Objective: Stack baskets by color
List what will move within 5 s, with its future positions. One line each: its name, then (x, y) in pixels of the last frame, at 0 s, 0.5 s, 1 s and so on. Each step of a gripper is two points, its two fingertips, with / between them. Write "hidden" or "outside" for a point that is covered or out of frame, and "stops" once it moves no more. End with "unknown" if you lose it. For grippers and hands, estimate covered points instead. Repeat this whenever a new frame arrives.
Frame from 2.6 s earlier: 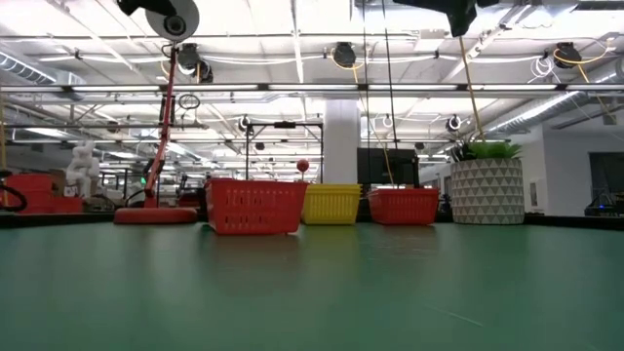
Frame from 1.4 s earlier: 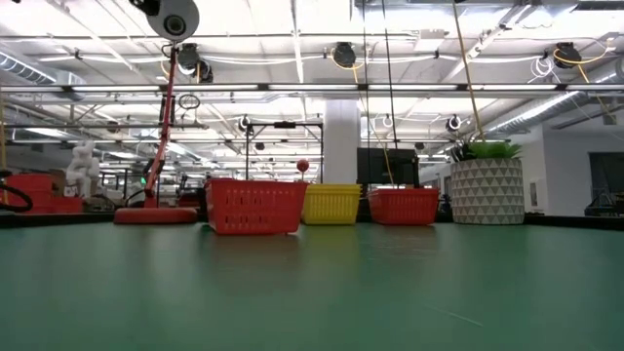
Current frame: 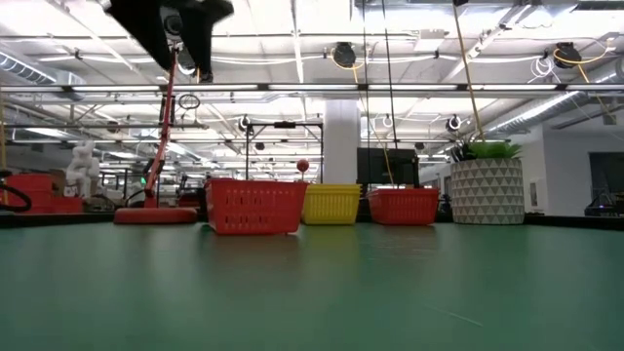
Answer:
red plastic basket: (255, 206) (255, 206) (255, 206) (252, 206) (249, 206) (246, 196) (244, 181) (278, 105) (300, 73) (314, 59) (316, 59)
robot's left gripper: (208, 72)/(172, 69) (219, 145)/(185, 149) (226, 180)/(189, 187) (234, 181)/(200, 188) (214, 203)/(192, 208) (207, 204)/(204, 205) (207, 189)/(206, 190) (247, 109)/(245, 110) (275, 74)/(274, 75) (294, 61)/(293, 62) (296, 63)/(294, 64)
robot's right gripper: outside outside outside outside outside outside outside outside (371, 9)/(371, 9) outside (343, 31)/(352, 34)

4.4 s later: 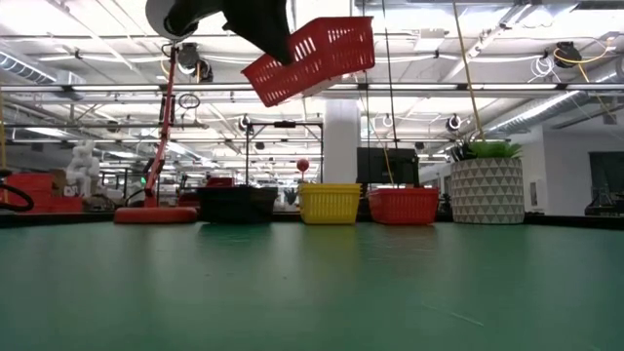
red plastic basket: (313, 59) (316, 59) (318, 61) (322, 61) (326, 61) (331, 60) (336, 53) (343, 40) (357, 12) (368, 8) (379, 26)
robot's left gripper: (292, 62)/(291, 63) (296, 62)/(295, 63) (296, 63)/(295, 64) (304, 58)/(302, 59) (317, 49)/(314, 52) (327, 39)/(317, 50) outside outside outside outside outside
robot's right gripper: outside (347, 13)/(355, 20) (347, 49)/(355, 52) (356, 60)/(361, 62) (361, 63)/(361, 63) (362, 64)/(362, 64) (363, 63)/(363, 63) (369, 42)/(370, 42) (384, 15)/(384, 15) (392, 8)/(393, 8) (402, 24)/(402, 25)

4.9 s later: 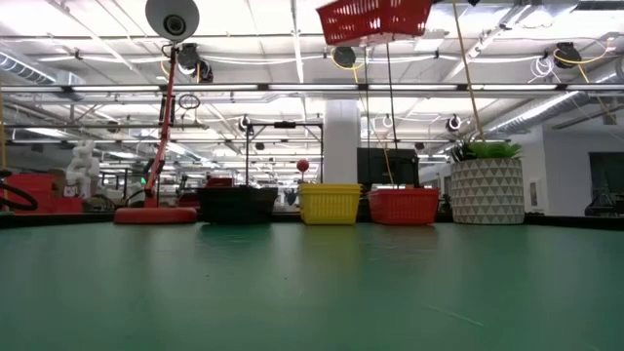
red plastic basket: (375, 18) (393, 59) (394, 107) (398, 143) (400, 159) (401, 165) (402, 173) (400, 175) (402, 202) stops
robot's right gripper: (399, 16)/(399, 17) (412, 49)/(413, 49) (411, 90)/(411, 90) (418, 126)/(418, 126) (427, 146)/(427, 147) (425, 152)/(426, 152) (426, 158)/(427, 158) (424, 162)/(425, 162) (423, 165)/(427, 166) (424, 168)/(428, 169) (412, 116)/(415, 118)

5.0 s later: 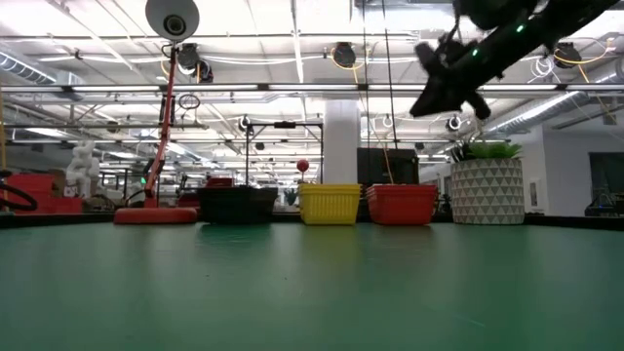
robot's left gripper: outside outside outside outside outside (229, 28)/(226, 20) (217, 55)/(217, 55) (201, 81)/(201, 81) (192, 97)/(191, 97) stops
robot's right gripper: (412, 116)/(415, 118) (421, 49)/(421, 49) outside outside outside (479, 9)/(479, 9) (485, 35)/(485, 35) (492, 53)/(492, 53) (503, 65)/(503, 65) (512, 76)/(512, 76) (516, 74)/(516, 74)

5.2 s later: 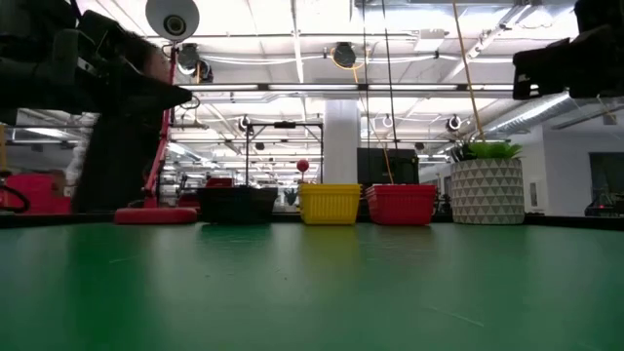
robot's left gripper: (191, 93)/(190, 93) (189, 84)/(188, 84) (173, 71)/(172, 70) (155, 69)/(155, 69) (138, 69)/(138, 69) (140, 77)/(140, 77) stops

